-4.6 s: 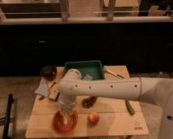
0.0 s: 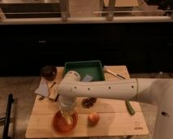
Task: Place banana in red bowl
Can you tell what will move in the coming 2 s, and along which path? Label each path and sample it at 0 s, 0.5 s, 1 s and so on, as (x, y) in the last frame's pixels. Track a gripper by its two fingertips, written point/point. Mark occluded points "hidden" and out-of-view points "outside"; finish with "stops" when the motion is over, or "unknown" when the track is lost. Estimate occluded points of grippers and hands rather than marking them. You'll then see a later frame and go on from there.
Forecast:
robot's right gripper: (67, 115)/(64, 116) (67, 115)/(64, 116) (69, 114)/(61, 117) (72, 111)/(53, 119) (71, 108)/(51, 117)

